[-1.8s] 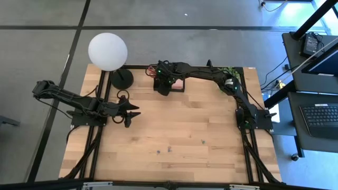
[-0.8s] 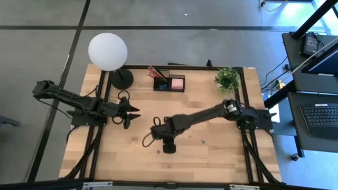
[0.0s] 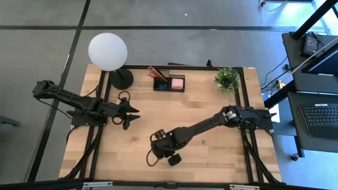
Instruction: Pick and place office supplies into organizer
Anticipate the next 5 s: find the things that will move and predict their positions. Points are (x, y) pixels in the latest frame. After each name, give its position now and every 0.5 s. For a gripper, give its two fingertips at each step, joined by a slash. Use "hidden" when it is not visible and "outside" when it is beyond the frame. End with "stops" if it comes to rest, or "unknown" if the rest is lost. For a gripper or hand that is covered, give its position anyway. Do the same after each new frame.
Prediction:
robot's right gripper: (164, 153)/(161, 149) (160, 153)/(157, 150) (160, 155)/(156, 152) (160, 153)/(157, 151) (161, 154)/(158, 151) (161, 154)/(157, 152) (160, 154)/(158, 152) (159, 152)/(158, 151) (158, 127)/(157, 124) (161, 97)/(162, 95) (164, 86)/(165, 85)

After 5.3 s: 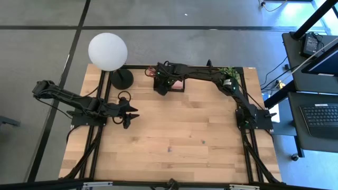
robot's right gripper: (164, 85)/(165, 83) (164, 85)/(166, 83) (164, 85)/(166, 83) (164, 110)/(164, 107) (167, 136)/(167, 132) (169, 150)/(169, 143) (172, 153)/(172, 146) (172, 151)/(172, 144) (170, 149)/(170, 142) stops

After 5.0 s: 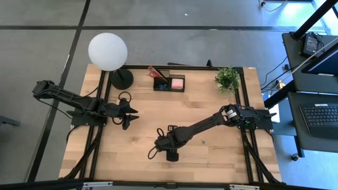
robot's right gripper: (169, 148)/(170, 141) (169, 148)/(169, 141) (169, 148)/(169, 141) (169, 149)/(169, 141) (169, 144)/(170, 137) (171, 143)/(170, 136) (171, 143)/(171, 136) (175, 142)/(173, 135) (178, 139)/(176, 132) stops

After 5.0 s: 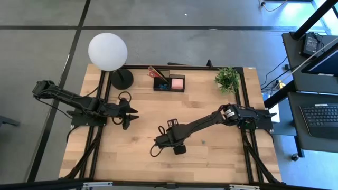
robot's left gripper: (138, 112)/(139, 117) (138, 112)/(139, 117) (138, 112)/(139, 117) (138, 112)/(139, 117) (138, 112)/(139, 117) (137, 112)/(138, 117) (137, 110)/(139, 115) (137, 107)/(139, 111) stops
robot's right gripper: (176, 139)/(174, 132) (178, 139)/(177, 132) (178, 131)/(176, 124) (181, 139)/(180, 132) (181, 143)/(180, 136) (187, 135)/(188, 127) (182, 136)/(184, 129) (181, 139)/(182, 132) (180, 141)/(181, 134) (179, 140)/(180, 134) (180, 138)/(180, 134)

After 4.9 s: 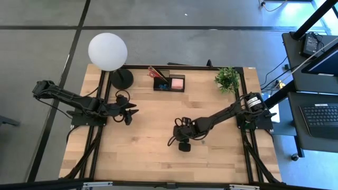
robot's right gripper: (180, 138)/(180, 134) (181, 138)/(181, 138) (181, 139)/(181, 139) (179, 139)/(179, 139) (173, 129)/(173, 129) (163, 89)/(163, 89) (162, 85)/(162, 85) (164, 83)/(165, 83) (165, 83)/(165, 83) (163, 96)/(165, 92) (174, 125)/(173, 119)

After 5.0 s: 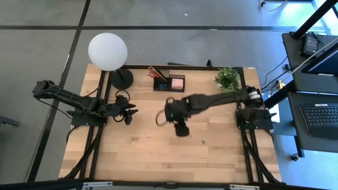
robot's right gripper: (174, 125)/(173, 119) (180, 141)/(177, 135) (181, 141)/(179, 135) (181, 137)/(179, 132) (181, 140)/(179, 134) (181, 141)/(179, 135) (178, 146)/(176, 140) (177, 146)/(175, 141) (177, 144)/(176, 142) (176, 143)/(176, 141) (164, 117)/(164, 115)

